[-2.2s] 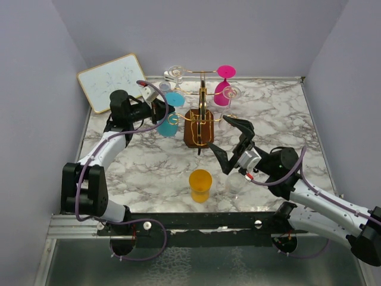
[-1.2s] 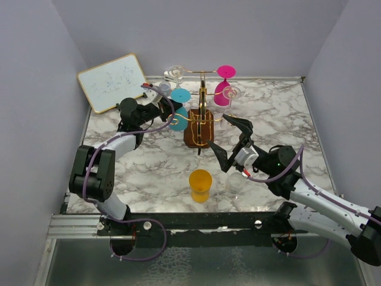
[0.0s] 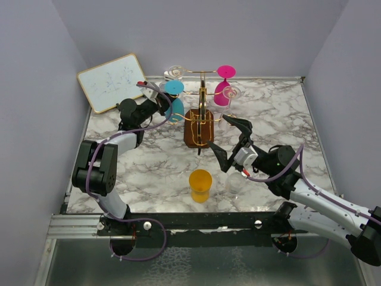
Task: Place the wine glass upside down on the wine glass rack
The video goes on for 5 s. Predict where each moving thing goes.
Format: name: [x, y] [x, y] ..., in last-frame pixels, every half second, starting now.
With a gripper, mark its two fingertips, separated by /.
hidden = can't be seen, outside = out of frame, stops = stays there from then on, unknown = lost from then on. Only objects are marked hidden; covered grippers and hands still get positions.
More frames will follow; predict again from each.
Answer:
blue wine glass: [175, 102] [174, 105] [175, 107] [179, 110] [177, 114] stops
robot's left gripper: [175, 94]/[176, 94] [173, 97]/[173, 97] [178, 100]/[178, 101] [179, 100]/[182, 104] [175, 106]/[182, 113] [167, 110]/[180, 124] [153, 113]/[169, 128] [144, 136]/[158, 152] [153, 147]/[163, 164] stops
robot's right gripper: [207, 140]/[222, 115] [206, 140]/[222, 116] [207, 140]/[222, 116] [207, 140]/[223, 115] [217, 97]/[244, 81] [229, 118]/[253, 110] [240, 147]/[259, 146] [240, 163]/[258, 163] [241, 170]/[251, 169] [243, 170]/[257, 169] [244, 170]/[255, 168]

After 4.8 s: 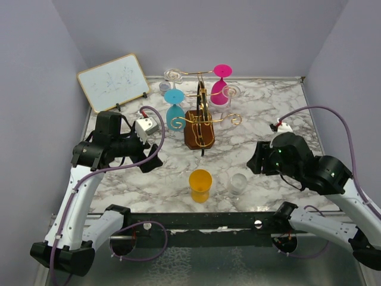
clear wine glass: [236, 187] [235, 187] [237, 186] [246, 170] [250, 147] [228, 117] [206, 87] [203, 75] [194, 74] [186, 73] [180, 72]
robot's left gripper: [152, 147]/[163, 163] [149, 146]/[162, 161] [149, 145]/[161, 161] [148, 145]/[161, 161] [150, 138]/[162, 156] [149, 111]/[165, 123] [153, 95]/[160, 99] [156, 72]/[160, 74] [166, 62]/[170, 64] [171, 61]/[176, 63] [175, 56]/[176, 57]
robot's right gripper: [248, 163]/[260, 162] [242, 174]/[253, 172] [244, 182]/[251, 180] [248, 179]/[251, 178] [274, 145]/[277, 145] [240, 102]/[243, 101] [217, 82]/[220, 80] [213, 78]/[216, 77] [195, 79]/[198, 77] [192, 77]/[195, 75] [189, 75]/[192, 74]

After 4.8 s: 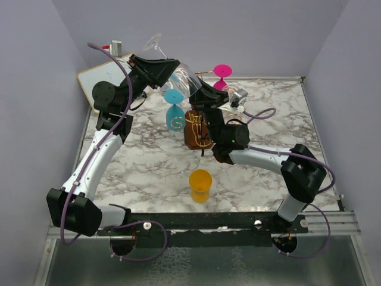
clear wine glass: [180, 73] [180, 70] [179, 70] [168, 70] [162, 107] [167, 137] [173, 145] [176, 149] [178, 145] [179, 139] [178, 133]
robot's left gripper: [176, 59]/[179, 60] [176, 53]/[177, 53] [178, 48]/[179, 49] [173, 53]/[174, 54] [163, 100]/[164, 103] [169, 136]/[170, 138] [177, 141]/[178, 142] [178, 142]/[179, 144] [180, 139]/[181, 140] [183, 132]/[184, 134] [182, 126]/[184, 127]
robot's right gripper: [189, 76]/[192, 75] [188, 74]/[190, 74] [177, 93]/[196, 85] [202, 107]/[221, 93] [222, 113]/[244, 100] [220, 117]/[241, 109] [225, 118]/[245, 110] [225, 118]/[246, 111] [233, 112]/[255, 107] stops

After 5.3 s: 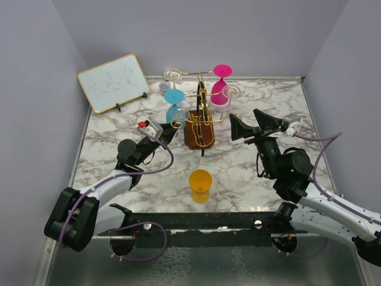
clear wine glass: [176, 129] [173, 130] [176, 137] [176, 138] [181, 136] stops
robot's left gripper: [178, 122]/[179, 124] [174, 122]/[175, 124] [178, 130]/[179, 132] [177, 133]/[178, 135] [177, 134]/[180, 138] [173, 132]/[178, 138] [164, 137]/[168, 143] [163, 151]/[167, 159] [179, 173]/[179, 181] [193, 172]/[194, 179] [196, 174]/[197, 180]
robot's right gripper: [232, 113]/[255, 108] [232, 114]/[255, 108] [231, 115]/[254, 110] [229, 115]/[252, 110] [227, 117]/[250, 111] [221, 121]/[245, 113] [219, 148]/[237, 135] [223, 162]/[242, 149] [236, 151]/[258, 149] [239, 149]/[261, 150] [242, 148]/[263, 149]

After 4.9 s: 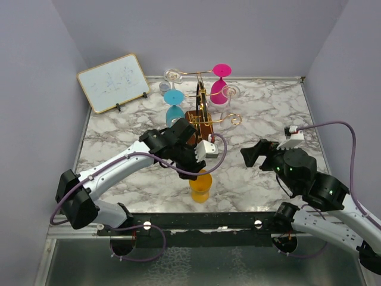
orange wine glass: [200, 185] [199, 182] [209, 140] [216, 107] [202, 102] [193, 116] [192, 123] [192, 125] [192, 124] [189, 123] [205, 112]
robot's left gripper: [196, 173]/[197, 180] [200, 170]/[200, 171] [201, 125]/[201, 125] [197, 96]/[197, 96] [182, 103]/[182, 103] [174, 121]/[175, 121] [178, 132]/[178, 132] [181, 133]/[181, 133] [180, 132]/[180, 132] [179, 132]/[179, 132] [177, 132]/[185, 134]
robot's right gripper: [242, 148]/[263, 149] [247, 144]/[268, 146] [285, 116]/[304, 121] [242, 99]/[260, 87] [259, 114]/[263, 98] [224, 105]/[224, 93] [211, 107]/[206, 95] [202, 108]/[198, 102] [203, 107]/[200, 104] [201, 103]/[200, 102] [218, 88]/[218, 86]

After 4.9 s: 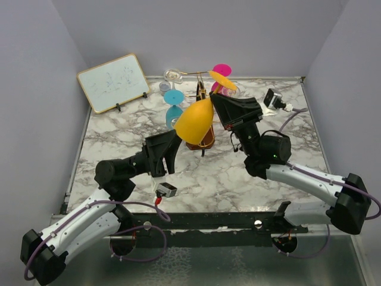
orange wine glass: [199, 114] [230, 106] [240, 121] [227, 138] [222, 142] [225, 140] [226, 139] [226, 137] [228, 134] [231, 134] [232, 135]
robot's left gripper: [177, 132]/[184, 133] [175, 124]/[183, 131] [148, 88]/[164, 103] [112, 85]/[141, 101] [84, 100]/[116, 106] [95, 108]/[124, 115] [96, 110]/[124, 116] [97, 111]/[125, 117] stops
robot's right gripper: [212, 94]/[211, 92] [242, 80]/[243, 78] [247, 105]/[249, 103] [218, 139]/[220, 138] [221, 130]/[223, 129] [226, 128]/[228, 127] [229, 127]/[231, 126] [230, 125]/[232, 125] [232, 121]/[234, 121] [236, 122]/[238, 122] [238, 123]/[240, 123]

